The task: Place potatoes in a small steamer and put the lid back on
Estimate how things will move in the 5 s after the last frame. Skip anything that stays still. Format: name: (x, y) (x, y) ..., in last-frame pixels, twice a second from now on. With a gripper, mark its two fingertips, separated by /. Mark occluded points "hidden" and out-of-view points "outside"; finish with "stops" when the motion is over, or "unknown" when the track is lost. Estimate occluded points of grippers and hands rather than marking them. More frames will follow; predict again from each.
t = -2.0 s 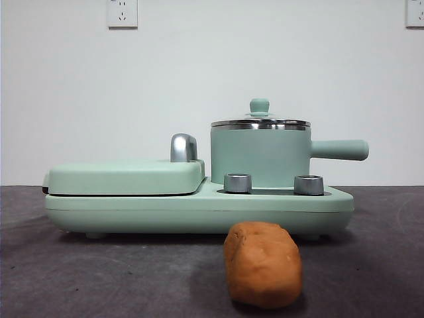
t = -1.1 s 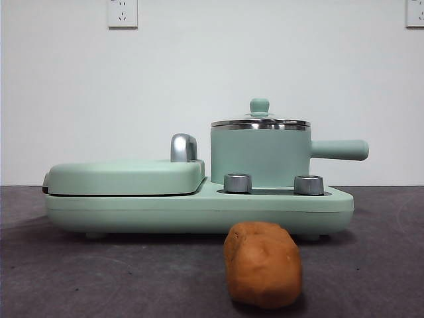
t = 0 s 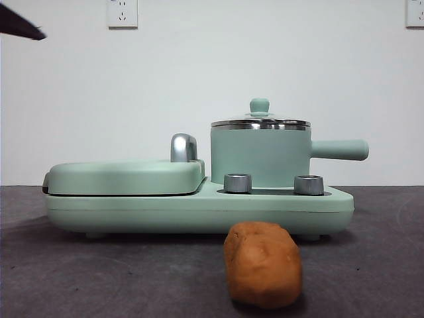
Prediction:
glass lid with green knob: (260, 118) (260, 118) (260, 118) (260, 118) (260, 118) (260, 118) (260, 118) (261, 118) (261, 94) (200, 71) (140, 57)
left gripper: (46, 37)/(76, 0) (116, 37)/(151, 0) (183, 51)/(223, 4) (226, 72)/(269, 46) (238, 92)/(279, 78) (241, 105)/(281, 95) (246, 112)/(282, 107) (252, 112)/(276, 110) (254, 82)/(272, 81) (194, 59)/(211, 58) (132, 43)/(152, 43)
right gripper: outside outside outside outside outside outside outside outside outside (345, 3)/(388, 21) (211, 130)/(304, 168)

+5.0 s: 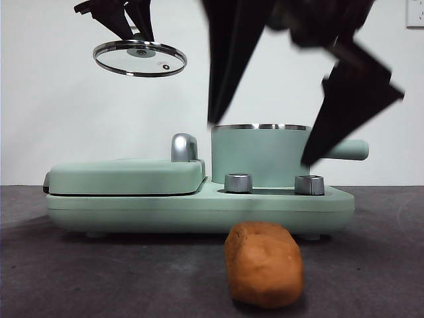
glass lid with green knob: (140, 57) (140, 58) (139, 58) (139, 58) (138, 58) (139, 57) (139, 58) (153, 56) (201, 46) (240, 81) (255, 108)
orange-brown potato: (262, 265) (262, 265) (254, 246) (239, 88) (262, 114) (266, 137) hidden hidden hidden hidden hidden
left gripper: (132, 43)/(152, 43) (132, 43)/(152, 43) (132, 43)/(151, 43) (131, 43)/(151, 43) (131, 43)/(151, 43) (132, 43)/(151, 43) (132, 43)/(152, 43) (145, 41)/(165, 40) (191, 28)/(212, 26) (229, 67)/(251, 66) (245, 99)/(267, 98)
right gripper: (211, 126)/(304, 166) (208, 233)/(295, 237) (223, 239)/(279, 226) (219, 81)/(260, 82) (248, 109)/(278, 108) (255, 130)/(280, 129) (240, 118)/(284, 126) (276, 24)/(325, 43) outside outside outside

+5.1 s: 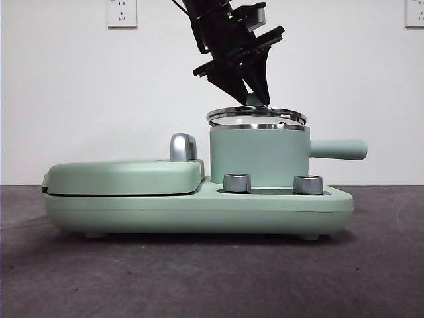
left gripper: (246, 106)/(268, 105) (248, 106)/(270, 105) (251, 108)/(271, 107) (248, 111)/(271, 108) (221, 95)/(262, 80) (187, 17)/(229, 0) outside outside outside outside outside

